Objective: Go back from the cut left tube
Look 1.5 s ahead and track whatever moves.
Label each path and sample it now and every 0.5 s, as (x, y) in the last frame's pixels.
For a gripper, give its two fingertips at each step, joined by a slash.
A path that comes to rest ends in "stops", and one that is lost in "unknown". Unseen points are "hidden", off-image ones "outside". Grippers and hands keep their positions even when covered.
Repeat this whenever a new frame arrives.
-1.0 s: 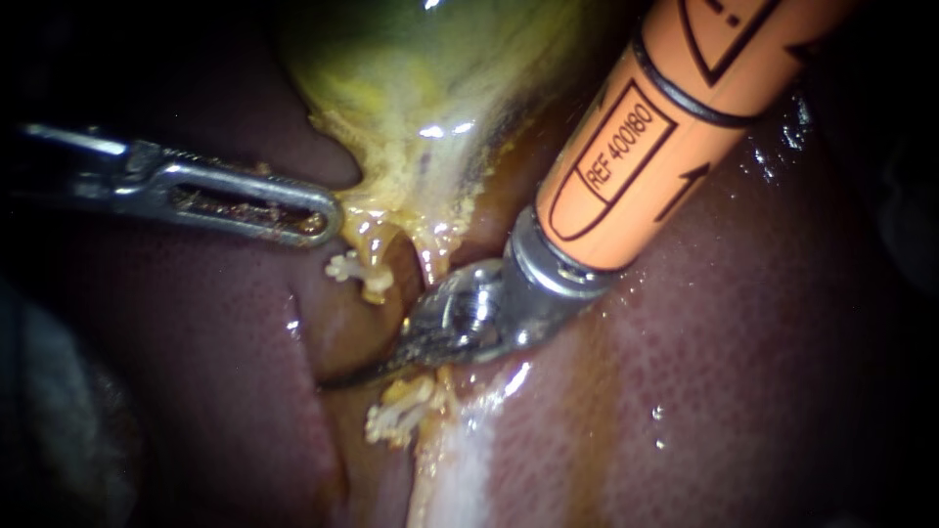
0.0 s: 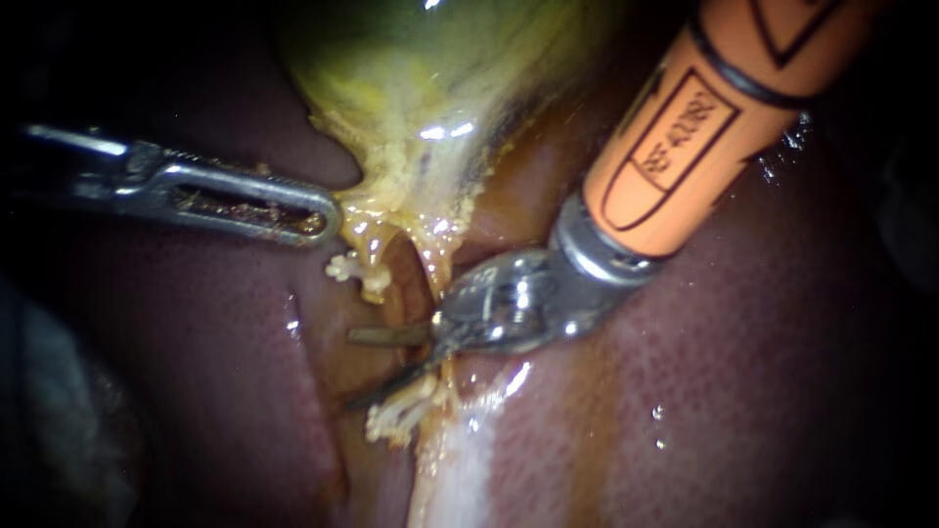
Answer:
right gripper: (349, 336)/(345, 409) (497, 305)/(511, 393) (618, 261)/(629, 351) (643, 251)/(651, 340)

